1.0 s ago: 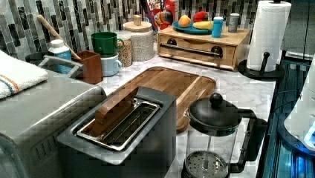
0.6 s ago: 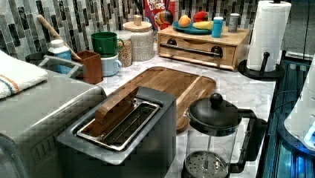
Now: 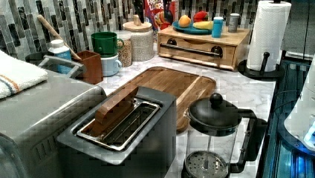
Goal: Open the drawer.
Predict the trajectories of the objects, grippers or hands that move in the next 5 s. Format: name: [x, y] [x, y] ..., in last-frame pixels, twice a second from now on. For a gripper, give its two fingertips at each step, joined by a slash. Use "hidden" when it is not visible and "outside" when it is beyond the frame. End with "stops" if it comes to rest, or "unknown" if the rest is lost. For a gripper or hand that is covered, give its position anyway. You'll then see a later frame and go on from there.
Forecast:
wooden drawer with black handle: [202, 47] [202, 47] [202, 47] [202, 47] [202, 47] [202, 47] [202, 47] [202, 47] [202, 47] [199, 50] [193, 55]
robot gripper: [142, 23]/[147, 11] [157, 31]/[160, 19] [165, 32]/[170, 21] [172, 32]/[181, 23] [175, 41]/[184, 32] [176, 53]/[184, 42] [177, 60]/[185, 50] [176, 61]/[187, 51] [178, 61]/[188, 51] [171, 64]/[183, 54] [157, 72]/[171, 61]

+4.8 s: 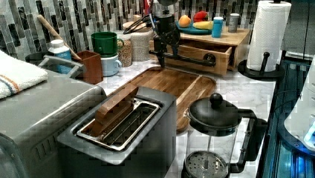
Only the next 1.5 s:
wooden drawer with black handle: [195, 53] [190, 58] [189, 59] [188, 60]
robot gripper: [163, 68]/[176, 58] [151, 75]/[166, 65] [149, 77]/[164, 67] [148, 78]/[163, 68]

